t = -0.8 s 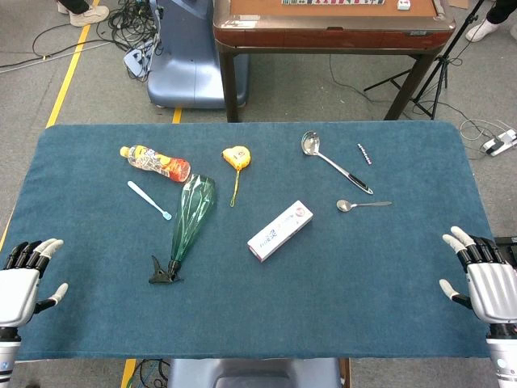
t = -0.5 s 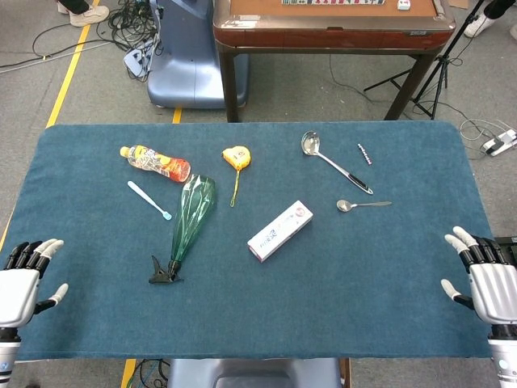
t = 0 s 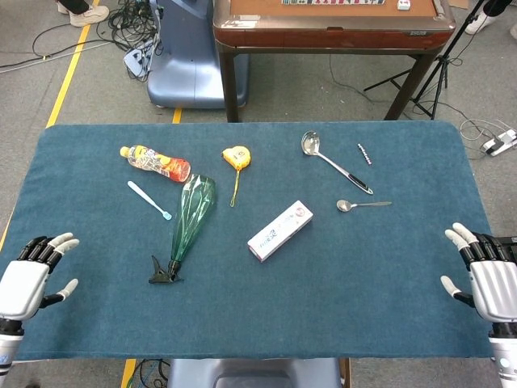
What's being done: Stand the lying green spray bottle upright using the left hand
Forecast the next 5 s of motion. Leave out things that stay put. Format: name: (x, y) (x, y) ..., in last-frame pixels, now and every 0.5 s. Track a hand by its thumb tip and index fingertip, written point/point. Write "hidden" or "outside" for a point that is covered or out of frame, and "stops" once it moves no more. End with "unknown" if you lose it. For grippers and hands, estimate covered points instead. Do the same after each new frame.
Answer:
green spray bottle: (188, 224) (188, 224) (188, 224) (188, 224) (188, 224) (188, 224) (186, 235) (184, 242) (184, 242) (184, 242) (167, 244)
light blue toothbrush: (149, 200) (149, 200) (149, 200) (149, 200) (149, 200) (149, 200) (149, 200) (149, 200) (149, 200) (149, 200) (139, 204)
left robot hand: (76, 280)/(78, 242) (97, 254)/(113, 227) (139, 235)/(160, 211) (173, 224)/(191, 202) (202, 212)/(218, 195) (207, 204)/(219, 190) (196, 198)/(202, 187) (169, 196)/(171, 185) (186, 199)/(190, 189) (200, 213)/(205, 202) (172, 220)/(174, 211)
right robot hand: (443, 277)/(446, 231) (438, 273)/(439, 228) (435, 274)/(435, 229) (434, 275)/(434, 230) (435, 276)/(435, 231) (441, 278)/(442, 232) stops

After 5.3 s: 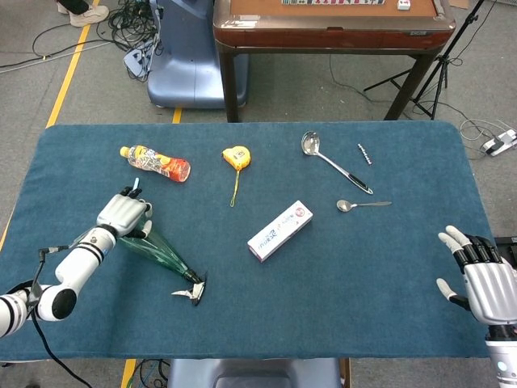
green spray bottle: (154, 247) (155, 247) (155, 247) (155, 247) (154, 246) (155, 241) (175, 229) (187, 203) (191, 205) (188, 206) (183, 205)
left robot hand: (149, 222)/(149, 215) (153, 235)/(166, 221) (165, 257)/(186, 239) (174, 260)/(190, 248) (170, 262)/(184, 251) (170, 255)/(184, 240) (181, 239)/(189, 213) (185, 208)/(175, 176) (190, 209)/(181, 178) (188, 218)/(188, 183) (173, 224)/(163, 181)

